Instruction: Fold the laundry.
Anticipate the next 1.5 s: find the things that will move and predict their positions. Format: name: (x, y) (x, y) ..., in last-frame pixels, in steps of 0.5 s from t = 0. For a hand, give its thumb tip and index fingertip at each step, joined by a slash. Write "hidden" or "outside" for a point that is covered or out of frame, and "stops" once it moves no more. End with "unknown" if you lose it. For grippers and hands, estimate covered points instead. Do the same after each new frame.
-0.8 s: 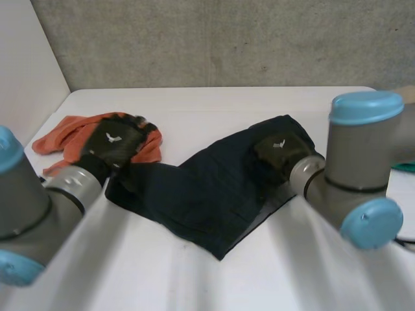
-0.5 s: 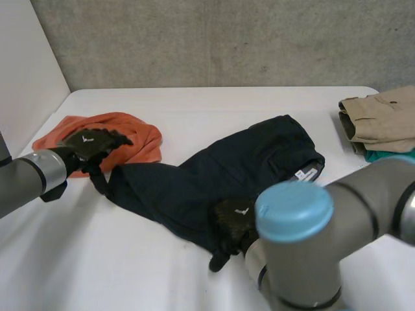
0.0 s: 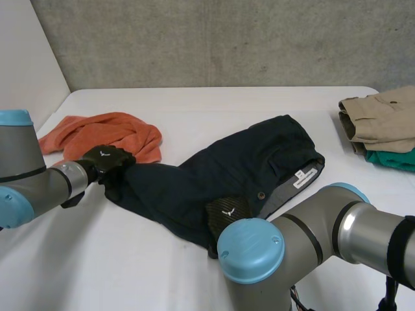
dark navy shorts: (218, 184) (229, 122) (231, 84) (219, 83)
left robot hand: (117, 196)/(130, 170) (104, 97)/(111, 79) (116, 31)/(117, 18) (140, 60)/(140, 45)
right robot hand: (213, 255)/(211, 230) (297, 101)/(295, 82) (314, 29)/(313, 13) (290, 58)/(287, 41)

